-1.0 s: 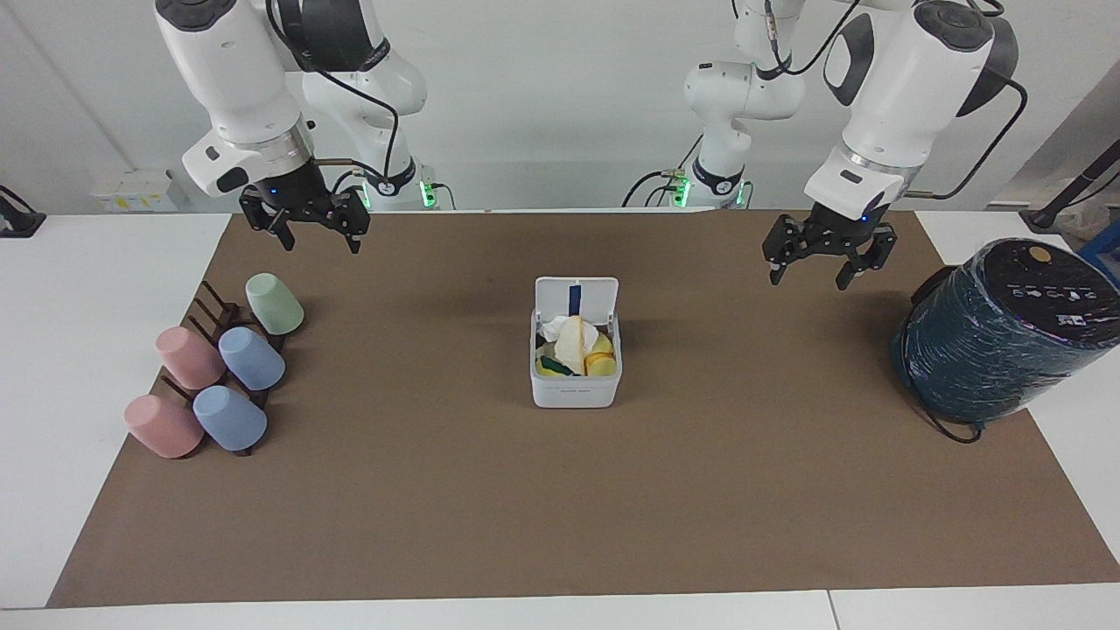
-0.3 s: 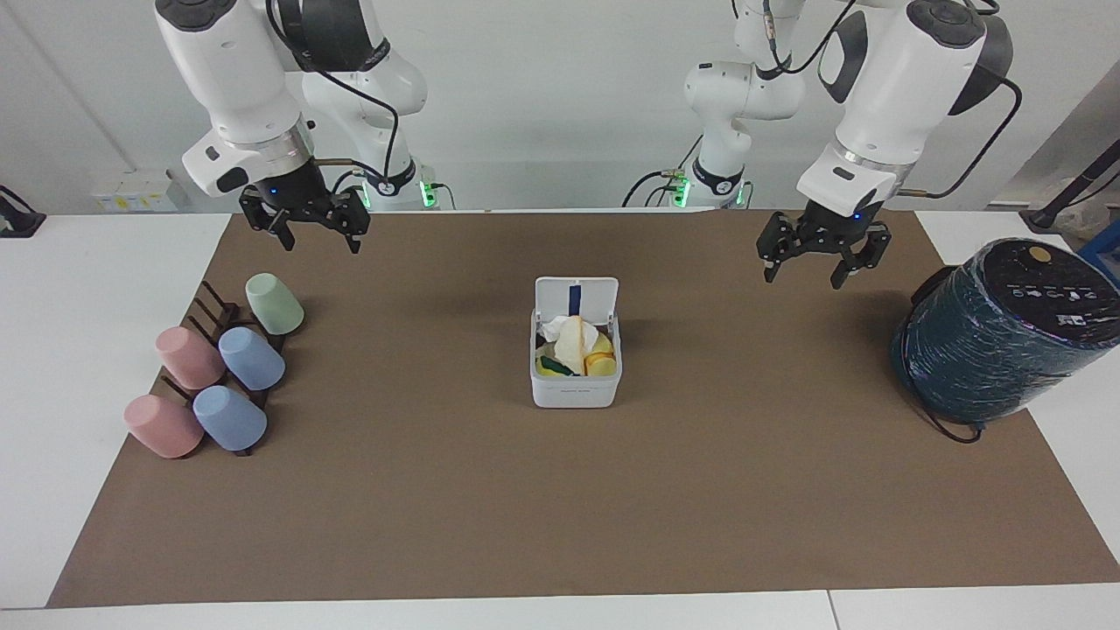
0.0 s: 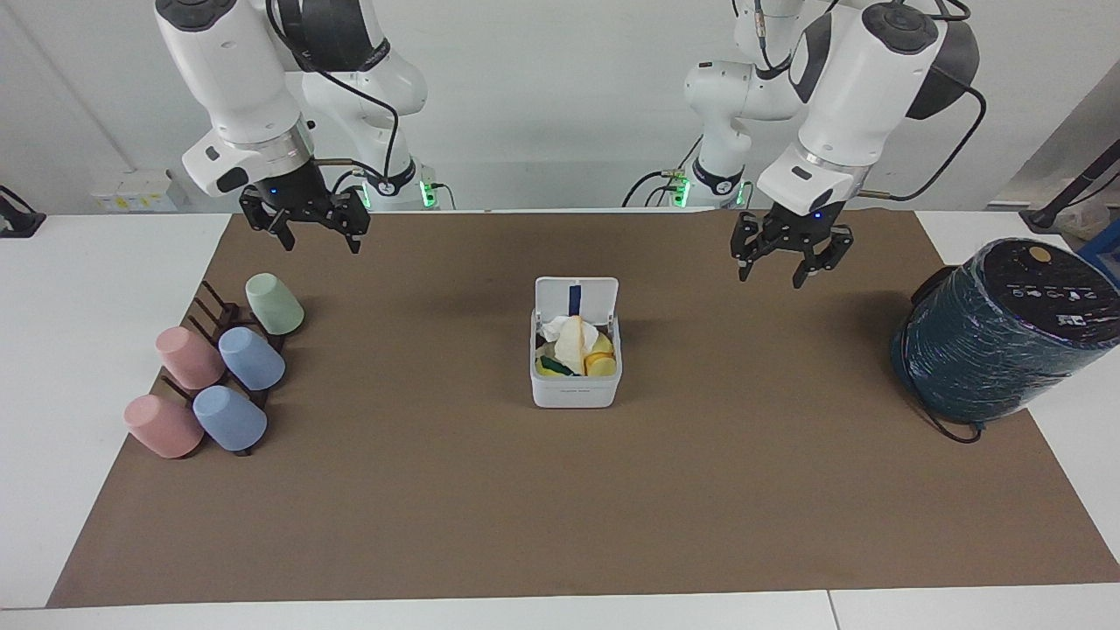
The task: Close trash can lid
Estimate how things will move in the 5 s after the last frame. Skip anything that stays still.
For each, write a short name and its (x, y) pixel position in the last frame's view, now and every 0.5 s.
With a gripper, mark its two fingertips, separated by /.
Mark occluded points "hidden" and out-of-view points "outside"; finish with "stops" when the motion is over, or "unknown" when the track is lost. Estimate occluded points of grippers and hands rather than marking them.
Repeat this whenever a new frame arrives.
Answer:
white trash can lid: (576, 297) (576, 297) (576, 297) (576, 300) (576, 309) (576, 325) (576, 337) stops
right gripper: (742, 280)/(796, 287) (679, 256)/(686, 257) (623, 234)/(628, 234) (586, 261)/(591, 263) (577, 301)/(583, 303) (584, 335)/(589, 337) (579, 356)/(584, 358) (578, 361)/(583, 363) (612, 357)/(618, 358) (728, 350)/(733, 350) (780, 323)/(811, 323)

